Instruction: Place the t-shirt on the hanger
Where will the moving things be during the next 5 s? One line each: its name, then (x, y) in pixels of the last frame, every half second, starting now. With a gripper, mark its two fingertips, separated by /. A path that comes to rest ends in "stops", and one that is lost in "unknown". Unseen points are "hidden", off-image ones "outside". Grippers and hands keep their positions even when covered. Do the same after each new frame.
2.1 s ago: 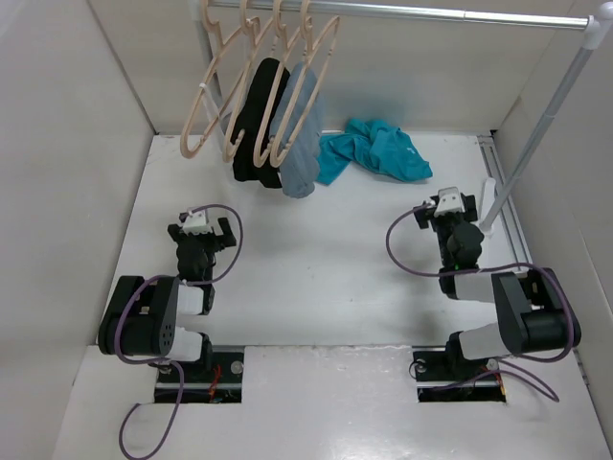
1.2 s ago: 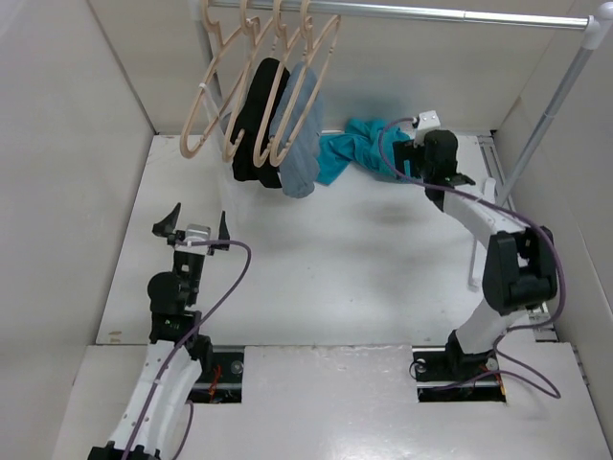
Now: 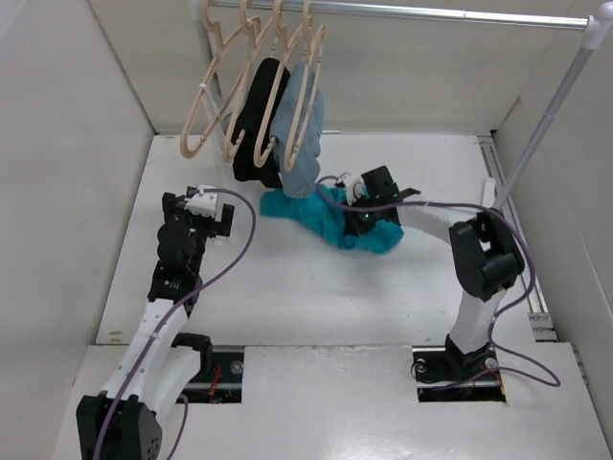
teal t-shirt: (333, 218) (326, 253) stops
beige plastic hanger: (306, 82) (306, 81) (306, 81) (306, 81) (306, 80) (309, 79) (324, 91) (353, 131) (365, 224) (359, 244) (352, 259)
robot's left gripper: (184, 195)/(224, 204) (204, 186)/(242, 201) (230, 210)/(258, 232) (237, 223)/(263, 246) (239, 229)/(263, 251) (237, 229)/(262, 251) (238, 229)/(264, 253) (255, 230)/(271, 251) (290, 227)/(298, 263) (326, 219)/(326, 257) (325, 245)/(324, 249)
robot's right gripper: (347, 232)/(347, 232) (341, 253)/(359, 232) (357, 185)/(384, 162) (312, 87)/(337, 59) (283, 89)/(305, 77) (288, 95)/(294, 92) (313, 98)/(316, 96) (349, 163)/(352, 161) (366, 248)/(368, 246) (362, 282)/(363, 279) (358, 278)/(360, 275)

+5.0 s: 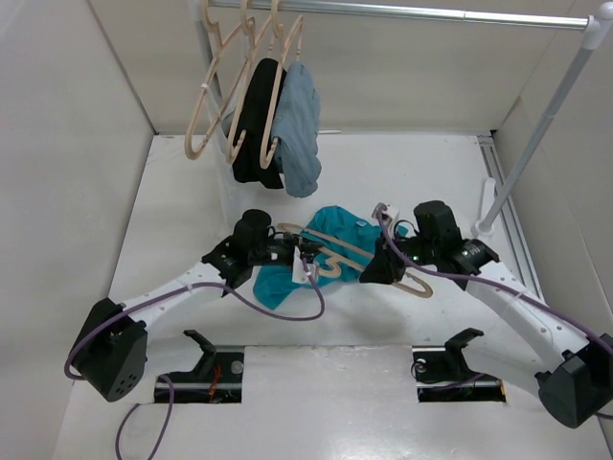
teal t-shirt: (328, 253) (328, 253) (328, 253) (328, 253) (328, 252) (318, 256) (298, 263) stops
beige plastic hanger: (351, 260) (360, 260) (370, 252) (389, 243) (405, 243) (411, 244) (406, 246) (413, 246) (410, 248) (410, 248) (394, 256)
robot's left gripper: (324, 245)/(324, 249) (329, 248)/(328, 252) (325, 244)/(324, 247) (326, 208)/(332, 249) (335, 243)/(336, 277) (289, 274)/(280, 284) (327, 210)/(326, 231) (330, 208)/(338, 218) (320, 215)/(328, 224) (317, 225)/(318, 226) (320, 219)/(321, 220)
robot's right gripper: (358, 278)/(360, 275) (341, 272)/(356, 240) (346, 252)/(347, 250) (372, 230)/(373, 228) (405, 227)/(406, 226) (401, 229)/(403, 228) (396, 233)/(397, 232) (403, 232)/(405, 231) (400, 235)/(401, 234) (400, 235)/(401, 234) (381, 251)/(382, 250)

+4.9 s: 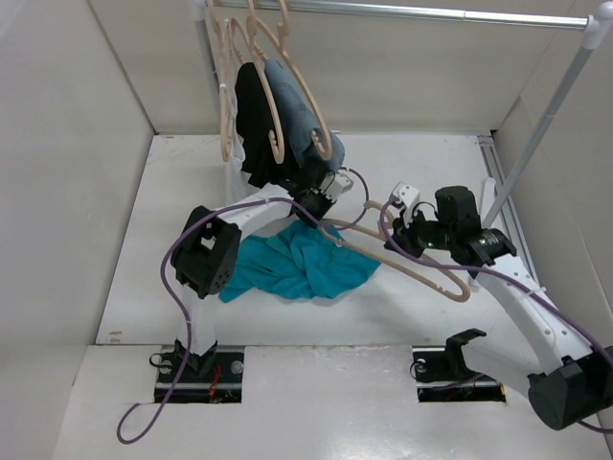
beige plastic hanger: (396, 254) (387, 263) (401, 261) (392, 266) (382, 271) (372, 262) (372, 259) (368, 255) (367, 256) (363, 260) (356, 260)
robot's left gripper: (318, 223)/(319, 224) (323, 226)/(324, 228) (319, 225)/(321, 227) (320, 215)/(321, 217) (315, 208)/(317, 210) (327, 218)/(328, 220) (331, 220)/(336, 229) (310, 198)/(315, 228) (324, 203)/(319, 237) (321, 234)/(320, 237) (308, 241)/(307, 244)
robot's right gripper: (384, 244)/(385, 243) (378, 252)/(379, 251) (390, 249)/(391, 248) (372, 249)/(373, 247) (370, 265)/(371, 263) (361, 251)/(363, 250) (358, 247)/(360, 246) (354, 239)/(356, 238) (352, 245)/(353, 243) (353, 248)/(354, 245) (364, 217)/(388, 193)

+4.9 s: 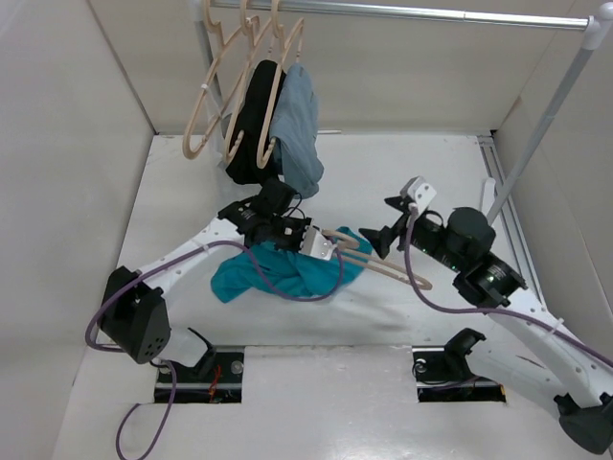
teal t-shirt: (290, 264) (289, 268) (289, 268) (298, 263) (320, 259) (330, 259) (330, 257) (345, 257) (348, 261) (343, 271) (342, 273)
beige plastic hanger: (356, 259) (352, 269) (352, 268) (344, 238) (346, 221) (347, 219) (335, 212) (337, 211) (343, 219) (354, 236) (355, 243)
robot's left gripper: (309, 239)/(308, 242) (308, 245)/(306, 248) (308, 243)/(307, 247) (296, 229)/(295, 233) (303, 221)/(303, 224) (305, 216)/(305, 219) (293, 216)/(294, 219) (298, 217)/(299, 220) (289, 222)/(289, 225) (301, 226)/(301, 229) (301, 233)/(301, 236)
robot's right gripper: (359, 228)/(383, 200) (340, 233)/(361, 220) (333, 243)/(344, 236) (385, 241)/(385, 241) (418, 231)/(418, 231) (426, 226)/(426, 226) (409, 219)/(409, 219) (432, 218)/(432, 218) (418, 216)/(418, 216) (397, 208)/(412, 200) (365, 231)/(374, 211)

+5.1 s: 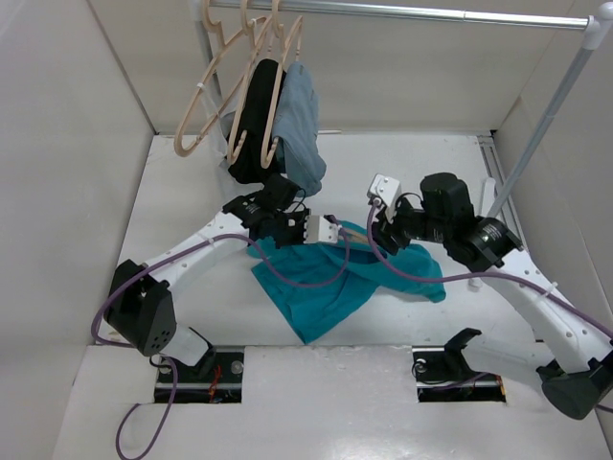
teal t-shirt: (342, 273) (344, 273) (348, 272) (359, 267) (406, 248) (451, 189) (468, 137) (474, 131) (478, 130) (484, 136) (488, 144)
beige plastic hanger: (354, 243) (355, 240) (358, 235) (377, 219) (429, 185) (480, 127) (500, 79) (515, 75) (520, 73) (507, 82) (511, 87)
robot's left gripper: (302, 236)/(302, 239) (303, 237)/(303, 240) (307, 236)/(307, 239) (309, 204)/(316, 241) (293, 203)/(313, 235) (291, 209)/(310, 240) (290, 215)/(308, 247) (289, 215)/(307, 248) (288, 219)/(306, 251) (287, 224)/(305, 257) (287, 228)/(304, 260)
robot's right gripper: (366, 237)/(375, 217) (390, 235)/(405, 207) (380, 243)/(386, 227) (396, 232)/(398, 230) (451, 218)/(454, 217) (496, 153)/(499, 152) (507, 105)/(510, 104) (518, 97)/(522, 96) (502, 101)/(524, 101) (505, 131)/(558, 127) (478, 175)/(527, 157)

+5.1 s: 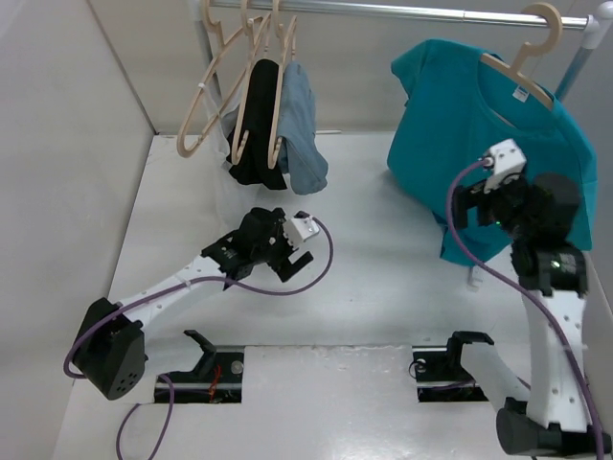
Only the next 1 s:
robot's left gripper: (282, 234)/(301, 264) (254, 236)/(283, 257) (245, 237)/(277, 253)
robot's right gripper: (450, 197)/(488, 180) (418, 240)/(448, 234) (413, 244)/(441, 239)

